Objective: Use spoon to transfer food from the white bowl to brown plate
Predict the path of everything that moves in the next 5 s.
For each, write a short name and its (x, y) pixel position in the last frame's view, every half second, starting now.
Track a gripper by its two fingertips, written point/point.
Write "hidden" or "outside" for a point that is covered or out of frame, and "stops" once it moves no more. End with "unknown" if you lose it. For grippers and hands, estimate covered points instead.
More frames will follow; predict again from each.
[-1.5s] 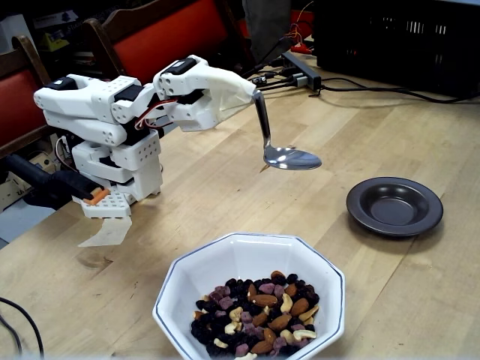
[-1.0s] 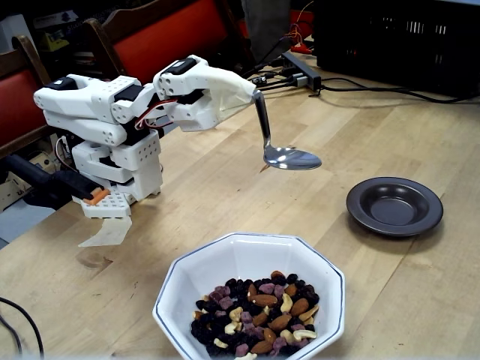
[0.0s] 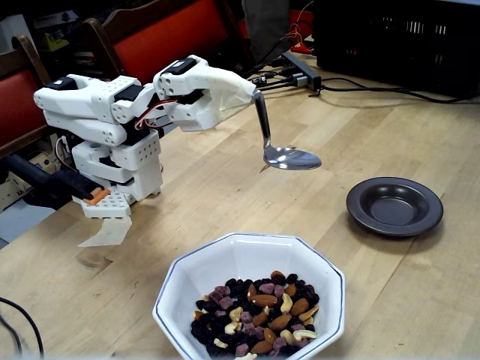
bent metal spoon: (281, 144) (281, 144) (281, 144) (281, 144) (281, 144) (281, 157) (263, 185) (243, 206) (223, 221) (213, 236) (215, 246)
white taped gripper: (255, 88)/(251, 99) (255, 88)/(251, 99) (255, 88)/(251, 99) (255, 88)/(251, 99) (255, 88)/(251, 99) (260, 99)/(255, 110) (257, 127)/(250, 137) (244, 149)/(236, 157) (226, 164)/(218, 171) (217, 180)/(209, 187) (219, 191)/(211, 198)

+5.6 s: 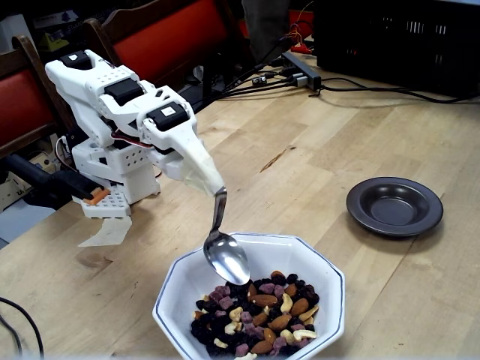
bent metal spoon: (225, 246) (225, 247) (221, 275) (222, 276) (223, 277) (223, 277) (229, 277) (228, 281) (231, 278) (235, 274) (235, 274)
white taped gripper: (223, 187)/(215, 194) (223, 187)/(215, 195) (227, 226)/(220, 232) (228, 227)/(221, 233) (230, 227)/(222, 233) (231, 228)/(223, 234) (238, 227)/(229, 233) (238, 232)/(229, 238) (243, 229)/(233, 235) (248, 226)/(239, 232) (248, 226)/(239, 232)

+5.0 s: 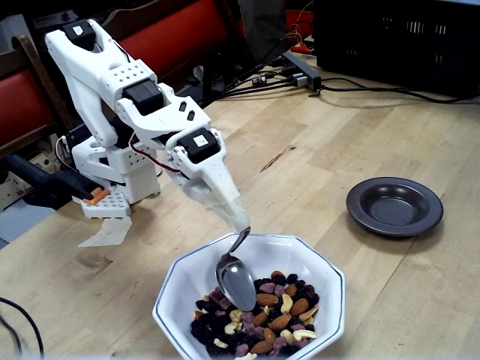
bent metal spoon: (235, 274) (257, 275) (253, 279) (247, 282) (241, 284) (263, 272) (265, 267) (264, 223) (263, 214) (293, 185) (331, 149)
brown almond: (265, 300) (265, 300) (265, 300) (264, 302) (262, 304) (281, 292) (284, 287) (285, 245) (286, 236) (316, 203) (354, 163)
dark raisin: (256, 310) (256, 310) hidden hidden (255, 315) (283, 306) (287, 301) (289, 256) (289, 246) (322, 212) (363, 169)
white taped gripper: (248, 226)/(239, 232) (262, 219)/(253, 225) (261, 226)/(252, 233) (257, 233)/(248, 239) (253, 238)/(245, 244) (265, 213)/(257, 220) (265, 206)/(256, 214) (254, 157)/(246, 168) (252, 146)/(244, 158) (280, 122)/(273, 134) (314, 92)/(309, 104)

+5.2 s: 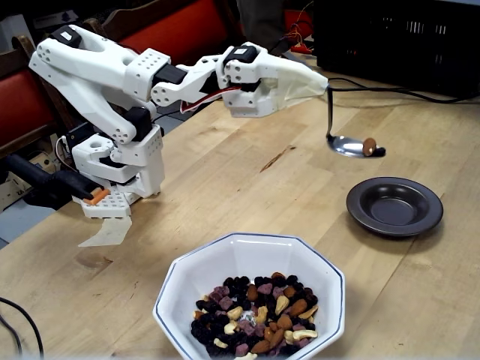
bent metal spoon: (346, 134) (350, 113) (355, 98) (366, 107) (367, 134) (367, 149) (364, 167) (358, 184) (355, 191) (377, 169) (379, 172)
brown almond: (369, 147) (371, 123) (374, 105) (384, 116) (384, 145) (383, 160) (379, 177) (373, 194) (376, 202) (401, 182) (402, 185)
dark raisin: (379, 152) (382, 127) (386, 108) (395, 119) (396, 150) (395, 166) (389, 184) (381, 201) (386, 215) stops
white taped gripper: (328, 80)/(323, 92) (331, 63)/(327, 75) (337, 50)/(334, 61) (353, 59)/(350, 69) (360, 84)/(357, 96) (361, 99)/(358, 110) (362, 118)/(358, 128) (360, 135)/(355, 145) (360, 142)/(355, 152) (377, 119)/(372, 130) (379, 123)/(375, 133)

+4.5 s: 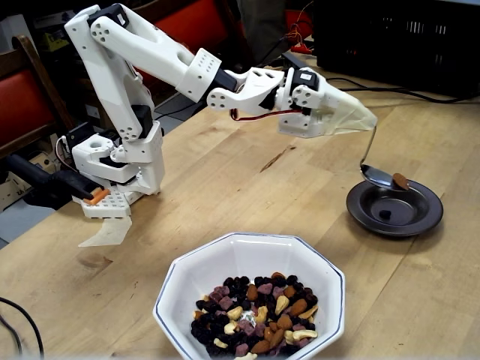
bent metal spoon: (377, 169) (379, 172) (380, 175) (379, 175) (379, 175) (367, 189) (364, 192) (369, 186) (378, 176) (379, 175) (363, 178)
brown almond: (401, 182) (402, 185) (402, 188) (401, 188) (401, 188) (396, 203) (400, 207) (404, 207) stops
white taped gripper: (377, 119)/(372, 130) (379, 123)/(375, 133) (380, 125)/(375, 136) (380, 126)/(375, 137) (380, 126)/(375, 137) (371, 140)/(365, 150) (368, 144)/(363, 153) (373, 138)/(367, 147) (377, 124)/(371, 135) (370, 115)/(365, 126) (351, 114)/(345, 127)

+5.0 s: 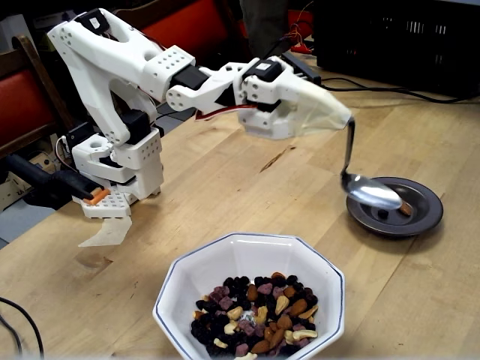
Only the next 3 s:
bent metal spoon: (363, 178) (335, 184) (319, 169) (308, 158) (296, 146) (284, 134) (291, 121)
white taped gripper: (351, 114)/(345, 127) (323, 126)/(317, 137) (303, 112)/(297, 124) (287, 101)/(282, 113) (271, 89)/(266, 101) (255, 77)/(251, 89) (258, 65)/(255, 78)

